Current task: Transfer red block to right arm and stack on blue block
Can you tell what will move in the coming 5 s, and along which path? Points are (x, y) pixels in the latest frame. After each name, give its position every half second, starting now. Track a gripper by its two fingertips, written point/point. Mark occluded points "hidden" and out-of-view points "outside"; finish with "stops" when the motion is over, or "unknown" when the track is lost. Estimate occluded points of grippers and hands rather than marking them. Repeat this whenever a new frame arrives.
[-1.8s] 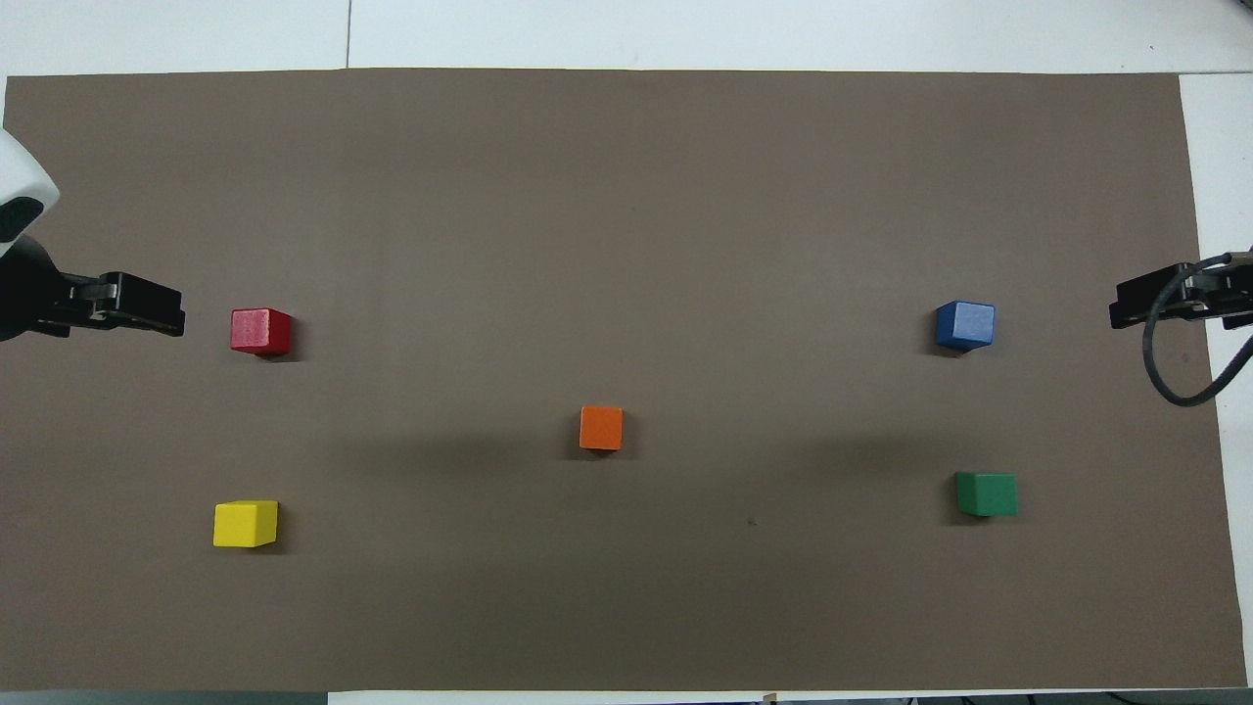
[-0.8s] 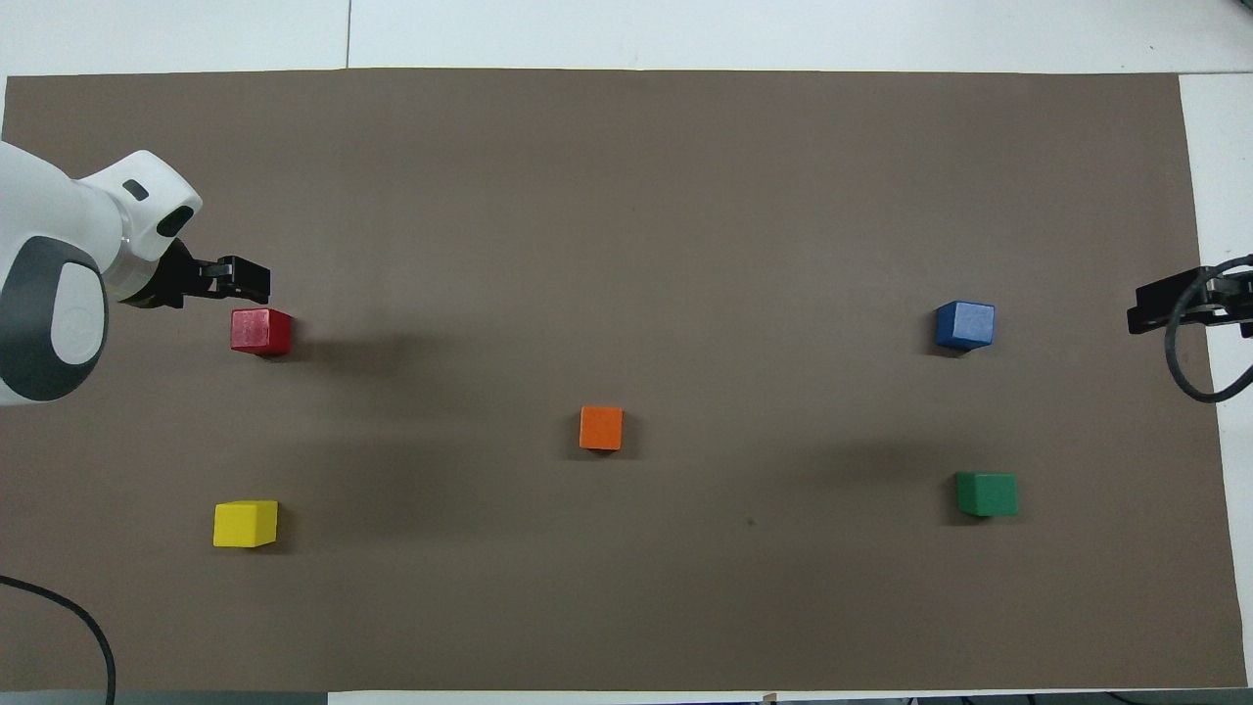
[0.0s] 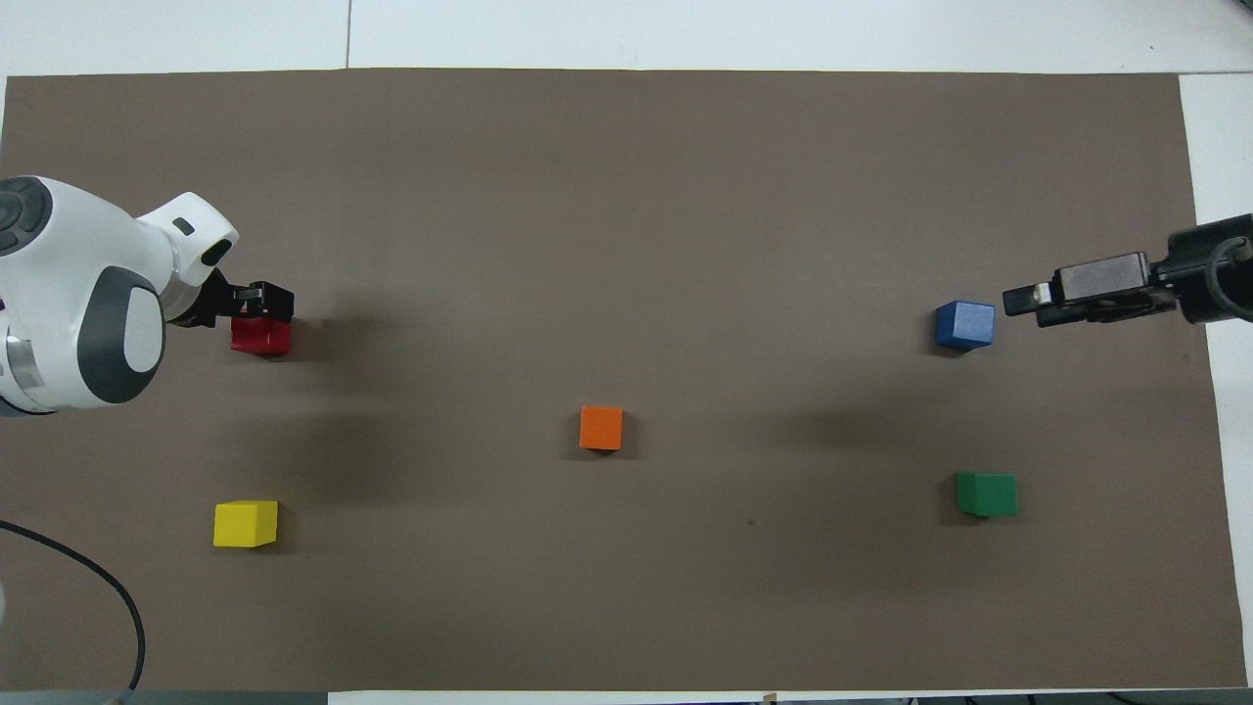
red block: (260, 331) (268, 335) (280, 338) (359, 312) (444, 291) (584, 292) (689, 322) (704, 323) (717, 329) (731, 339) (734, 339)
robot's left gripper: (274, 313)/(202, 317) (281, 324)/(221, 327) (294, 323)/(257, 338) (330, 270)/(306, 318) (489, 265)/(480, 326) (651, 272)/(664, 328) (703, 302)/(711, 362) (711, 294)/(720, 354) (721, 301)/(730, 360) (740, 314)/(750, 370) (739, 312)/(747, 368)
robot's right gripper: (1038, 316)/(1007, 304) (883, 328)/(887, 308) (819, 359)/(844, 329) (776, 370)/(802, 338) (734, 361)/(771, 325) (728, 325)/(783, 291) (707, 330)/(760, 295) (686, 327)/(736, 293) (686, 321)/(731, 289) (682, 306)/(704, 289) (679, 305)/(703, 287)

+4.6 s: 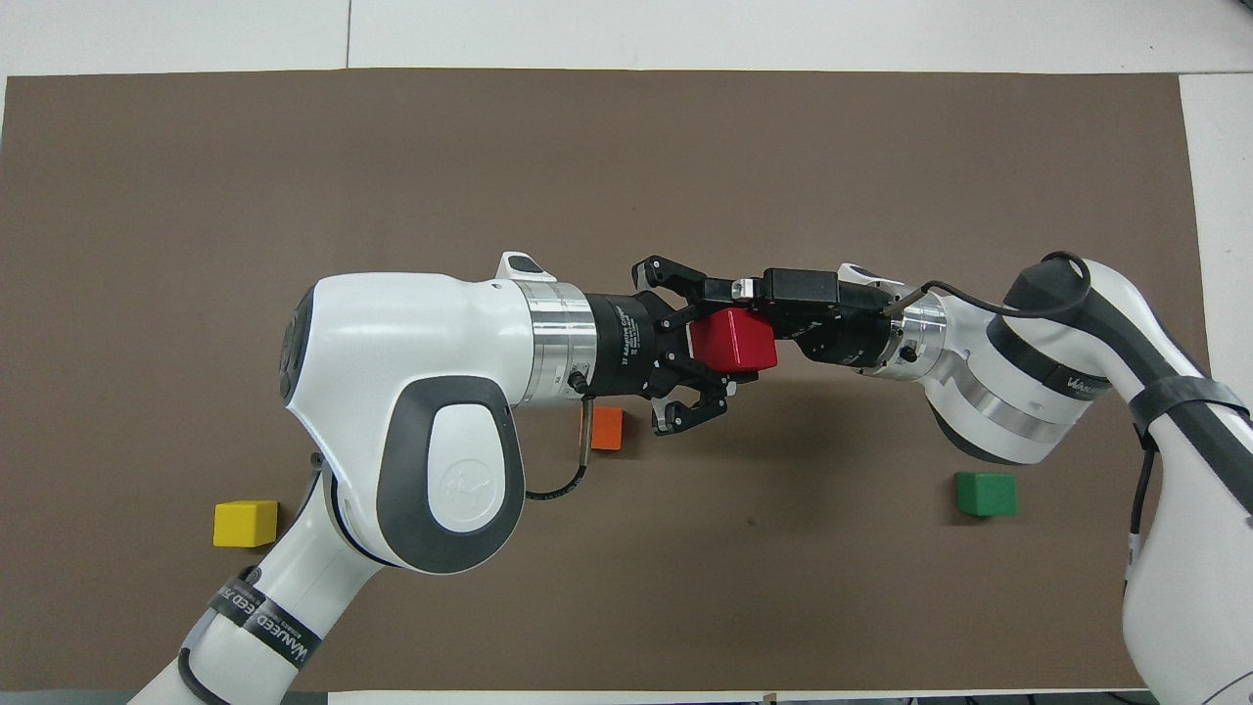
red block: (734, 341) (734, 339) (732, 331) (727, 324) (723, 322) (723, 321) (719, 314) (711, 310) (711, 309) (708, 309) (699, 304)
robot's left gripper: (739, 313)/(749, 370) (740, 311)/(748, 368) (737, 304)/(746, 361) (731, 294)/(740, 351) (727, 291)/(737, 347) (725, 290)/(736, 346) (722, 283)/(733, 339) (715, 282)/(727, 337) (715, 281)/(727, 336) (718, 270)/(739, 366) (713, 262)/(735, 360)
robot's right gripper: (681, 304)/(701, 289) (675, 311)/(708, 286) (671, 316)/(713, 283) (666, 307)/(706, 274) (664, 308)/(702, 273) (690, 319)/(728, 288) (692, 322)/(730, 290) (692, 313)/(719, 290) (692, 311)/(718, 289) (687, 310)/(707, 291) (675, 306)/(691, 284)

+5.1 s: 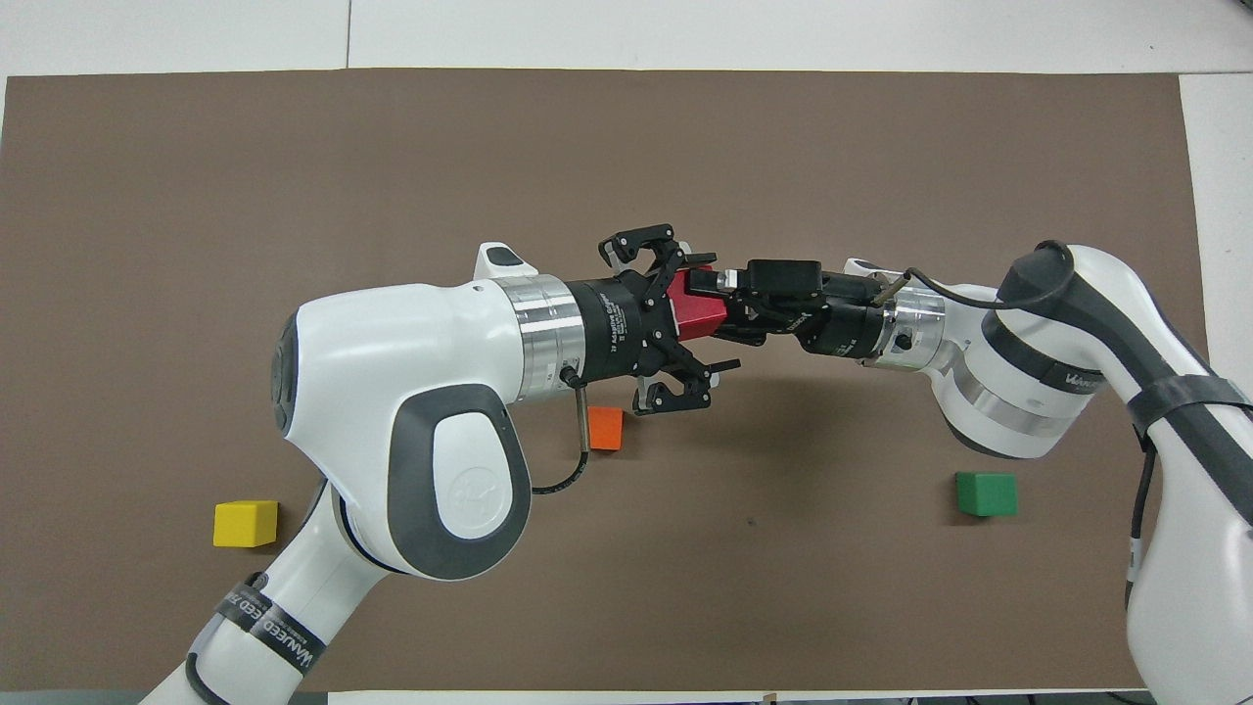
red block: (697, 302) (682, 300) (713, 326) (852, 343) (1021, 335) (1066, 308) (1029, 295) (992, 318) stops
robot's left gripper: (706, 257)/(729, 356) (551, 260)/(560, 369) (397, 269)/(393, 367) (233, 244)/(213, 333) (231, 307)/(149, 355) (220, 355)/(122, 379) (247, 358)/(151, 375) (258, 349)/(160, 363) (220, 315)/(115, 329) stops
robot's right gripper: (673, 304)/(689, 281) (670, 298)/(681, 275) (705, 324)/(702, 302) (844, 344)/(822, 329) (1042, 321)/(992, 319) (1089, 293)/(1039, 293) (1051, 279)/(1005, 272) (1015, 308)/(973, 299) (1008, 308)/(966, 300) stops

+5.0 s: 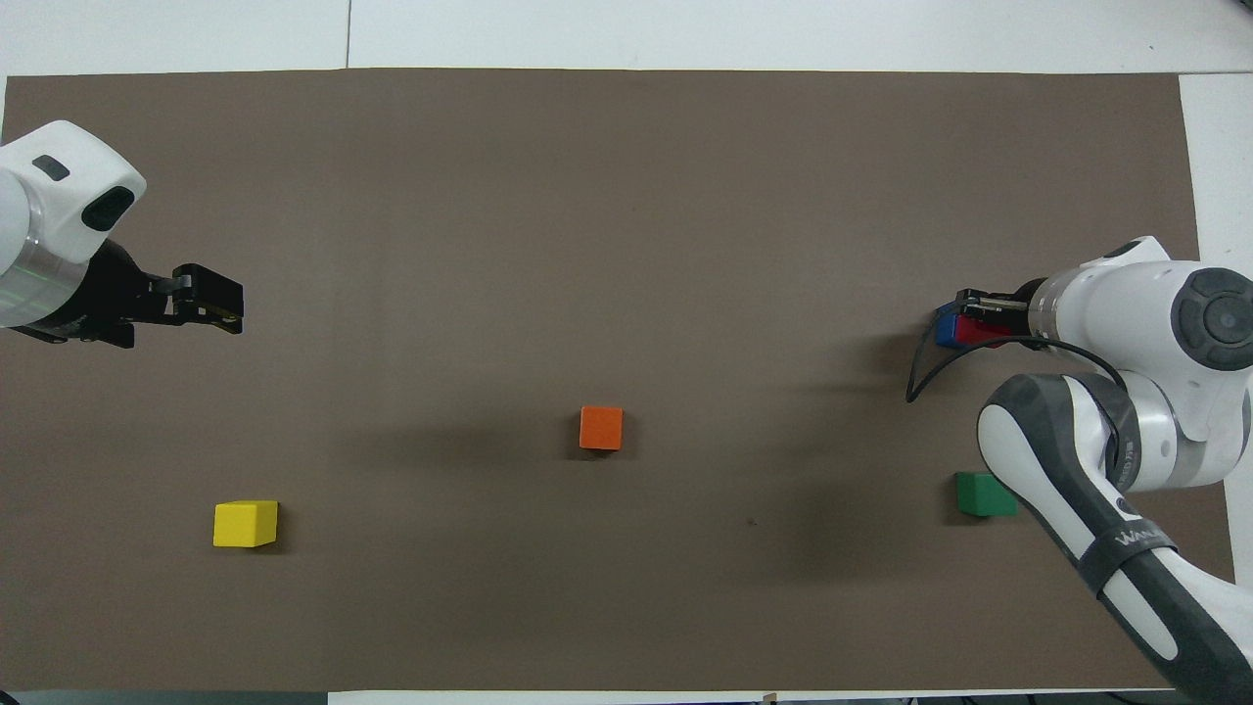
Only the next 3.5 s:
robot's right gripper: (1007, 315)/(965, 306) (1009, 316)/(965, 307) (1026, 321)/(954, 306) (1052, 313)/(976, 297) (1102, 319)/(1014, 309) (1171, 346)/(1070, 344) (1210, 336)/(1103, 334) (1209, 333)/(1103, 331)

